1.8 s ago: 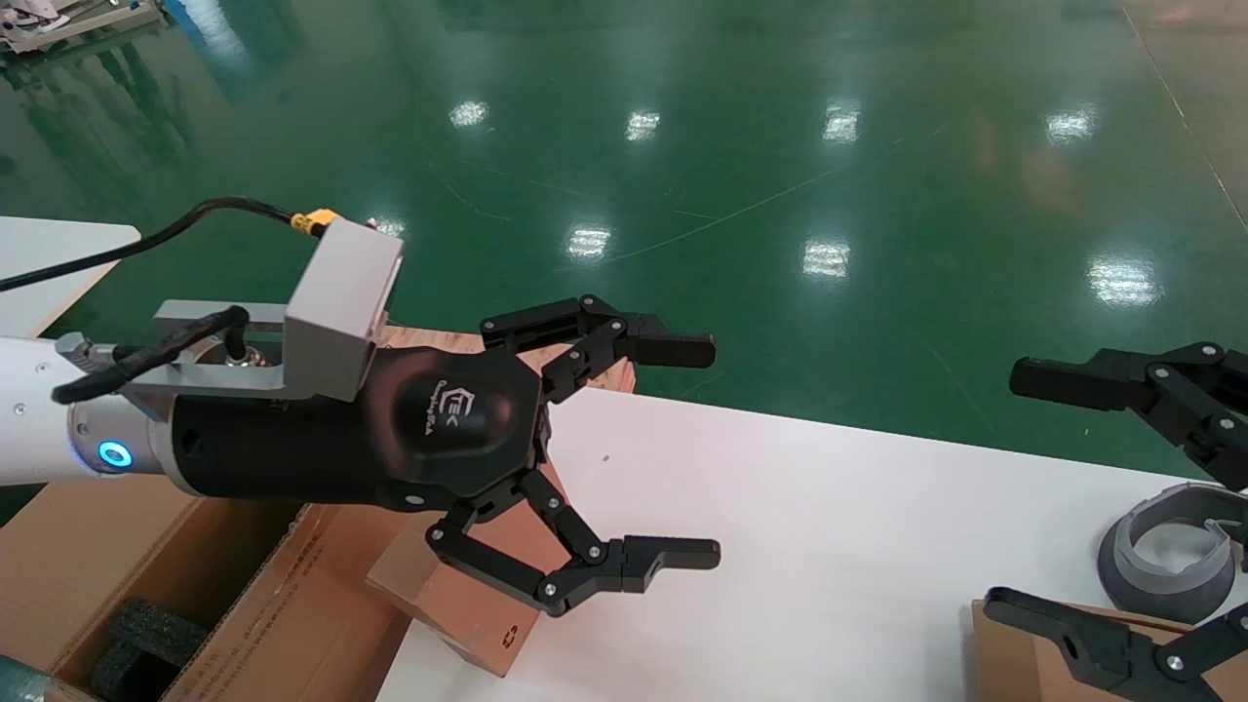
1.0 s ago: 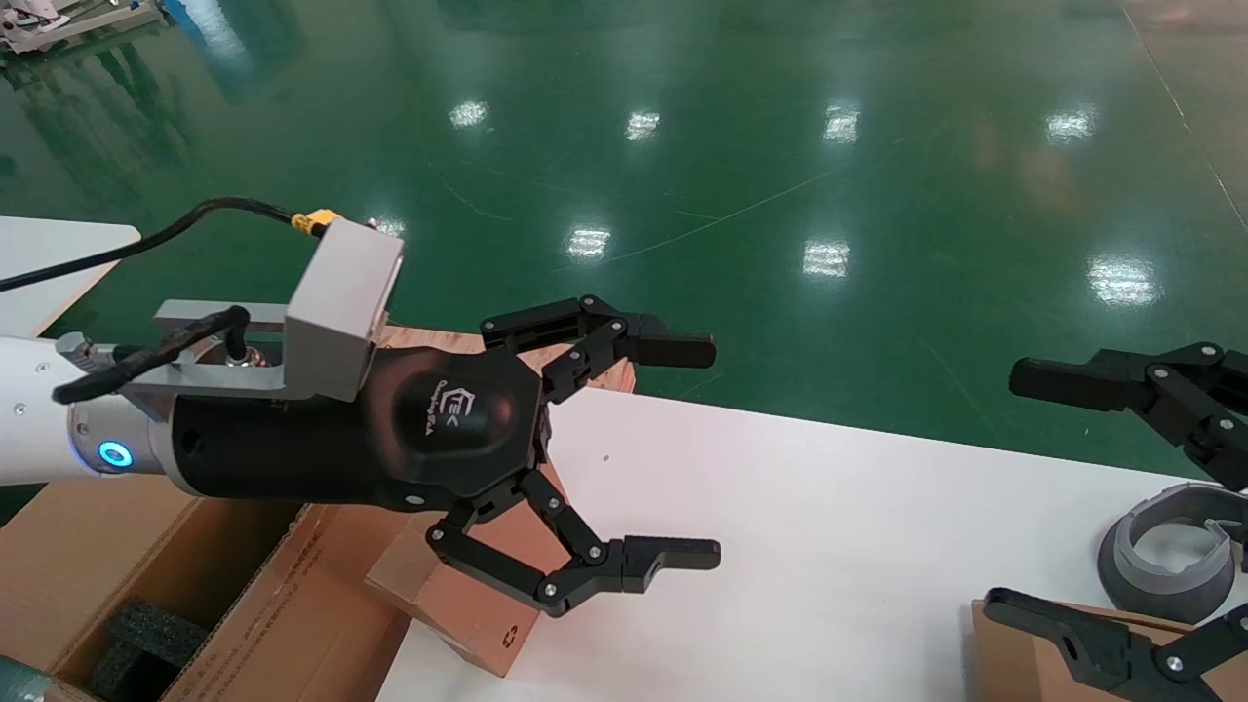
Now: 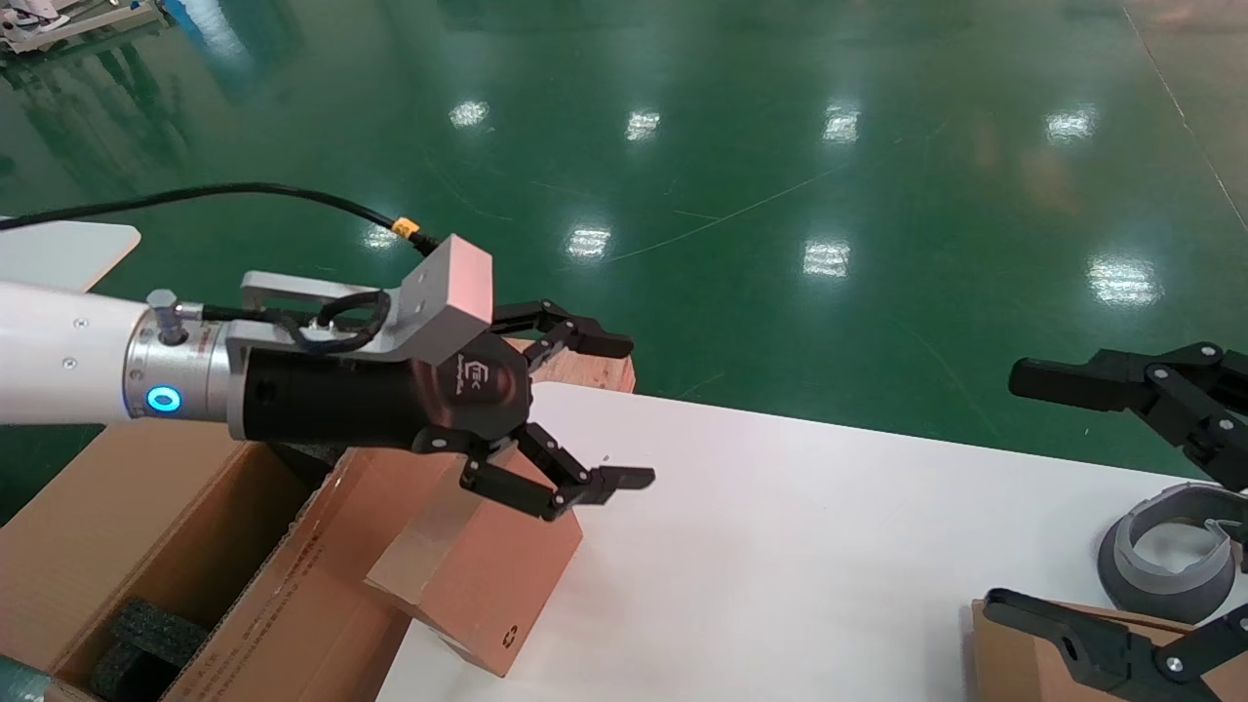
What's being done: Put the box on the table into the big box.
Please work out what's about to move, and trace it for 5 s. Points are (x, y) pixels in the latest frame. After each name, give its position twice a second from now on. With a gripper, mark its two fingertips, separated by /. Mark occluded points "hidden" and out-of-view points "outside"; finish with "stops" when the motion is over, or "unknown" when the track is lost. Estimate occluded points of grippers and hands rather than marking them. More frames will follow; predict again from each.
small brown cardboard box: (478, 544) (478, 544) (478, 544) (478, 544) (478, 544) (478, 544) (478, 544) (477, 544) (473, 543) (479, 516) (496, 362)
robot's left gripper: (665, 496)/(658, 380) (624, 494)/(612, 398) (582, 478)/(562, 395) (545, 485)/(518, 410) (521, 512)/(493, 438) (513, 550)/(484, 476) (511, 570)/(481, 495) (510, 571)/(482, 500) (509, 563)/(488, 511) (511, 537)/(499, 508) (534, 394)/(523, 373)
robot's right gripper: (1189, 678)/(1200, 451) (1189, 678)/(1200, 451) (1189, 678)/(1200, 451) (1189, 678)/(1200, 451) (1189, 678)/(1200, 451) (1189, 678)/(1200, 451) (1189, 678)/(1200, 451) (1189, 678)/(1200, 451) (1173, 657)/(1185, 459) (1141, 600)/(1151, 488) (1129, 555)/(1133, 521)

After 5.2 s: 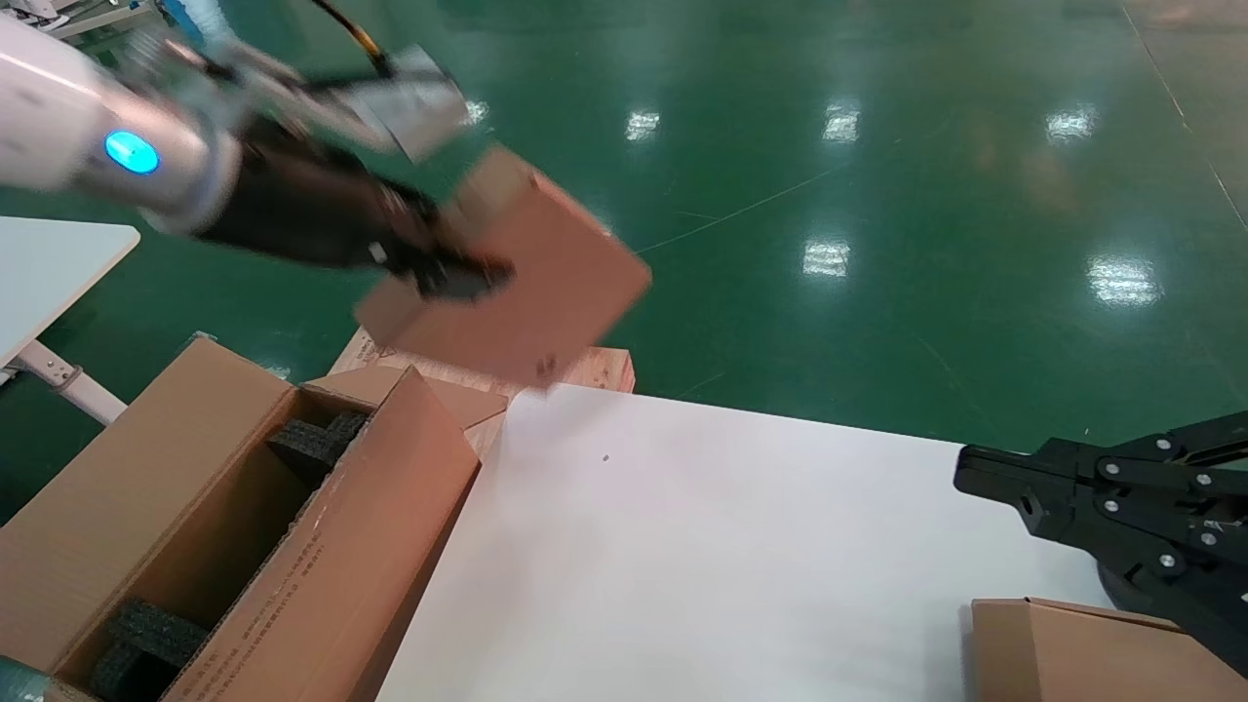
small brown cardboard box: (505, 271) (369, 245) (234, 220) (192, 293) (173, 391) (154, 489) (157, 495) (166, 479) (162, 496) (145, 498) (148, 505)
robot's left gripper: (523, 296)/(510, 276) (388, 113)/(368, 92) (273, 199)/(254, 179) (215, 335)/(198, 319) (204, 440)/(190, 426) (192, 482)/(177, 469) (194, 481)/(179, 470) (209, 464)/(194, 452) (207, 474)/(192, 464) (190, 477)/(174, 467) (193, 482)/(177, 472)
robot's right gripper: (1129, 548)/(1131, 527) (1129, 543)/(1130, 532) (1129, 554)/(1133, 522) (1141, 603)/(1152, 486) (1174, 658)/(1186, 459) (1188, 677)/(1200, 452) stops

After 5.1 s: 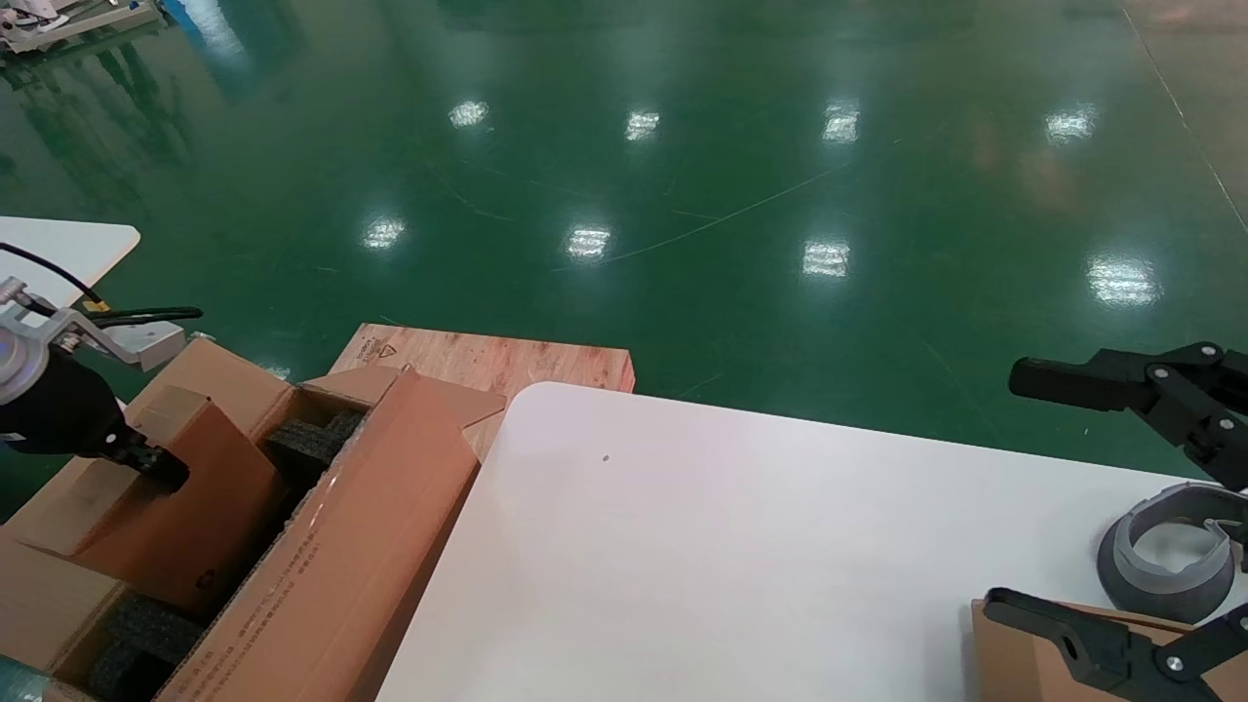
small brown cardboard box: (150, 507) (174, 502) (192, 515) (197, 530) (205, 550) (207, 558) (207, 558) (207, 558) (203, 534) (197, 495) (225, 527)
robot's left gripper: (196, 481)/(179, 471) (217, 480)/(202, 469) (238, 491)/(225, 480) (242, 506)/(229, 494) (246, 524)/(233, 513) (248, 534)/(236, 523) (247, 536)/(236, 526) (250, 540)/(231, 523) (259, 541)/(223, 510) (278, 474)/(229, 440) (277, 382)/(221, 351)

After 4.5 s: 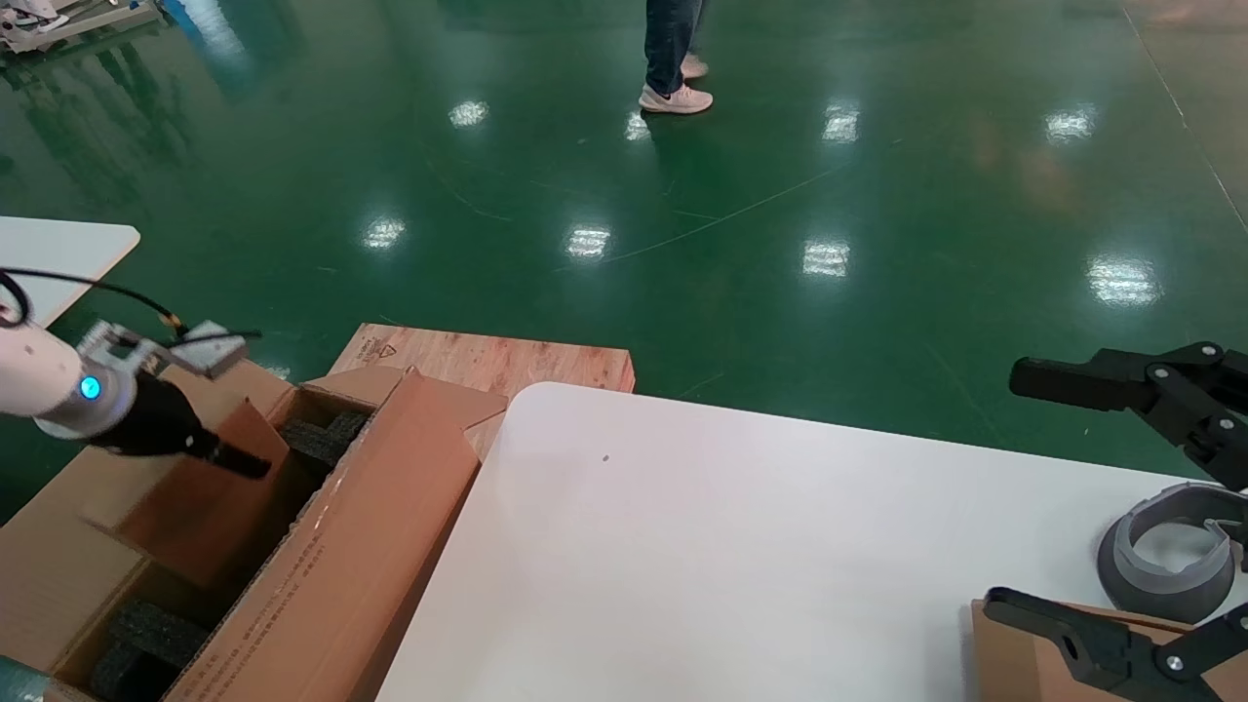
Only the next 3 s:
small brown cardboard box: (197, 495) (225, 527) (253, 560) stops
robot's left gripper: (278, 474)/(229, 440) (277, 382)/(221, 351) (286, 335)/(232, 303) (308, 295)/(263, 251) (336, 287)/(294, 239) (398, 291)/(362, 238) (463, 305)/(432, 243)

